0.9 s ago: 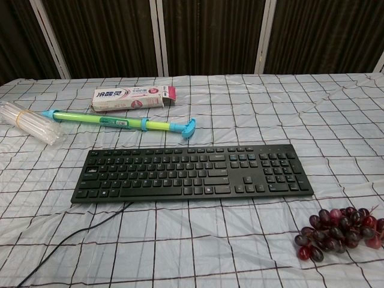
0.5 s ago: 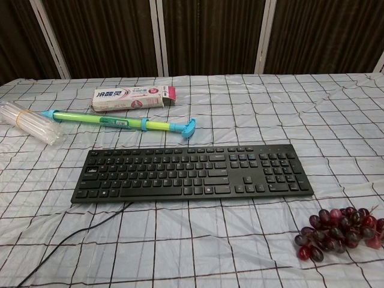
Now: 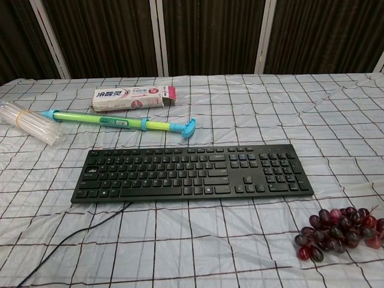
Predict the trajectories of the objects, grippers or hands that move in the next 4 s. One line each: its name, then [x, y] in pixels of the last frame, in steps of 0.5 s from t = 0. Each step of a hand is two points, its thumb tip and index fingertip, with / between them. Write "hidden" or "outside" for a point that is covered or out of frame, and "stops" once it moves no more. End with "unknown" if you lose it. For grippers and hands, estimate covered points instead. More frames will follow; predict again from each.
right robot hand: outside [305, 146]/[286, 121] [274, 164]/[259, 142] [269, 167]/[256, 150] [262, 170]/[250, 153] [260, 175]/[250, 158] [260, 177]/[250, 158] [254, 163]/[244, 142] [307, 123]/[291, 64]

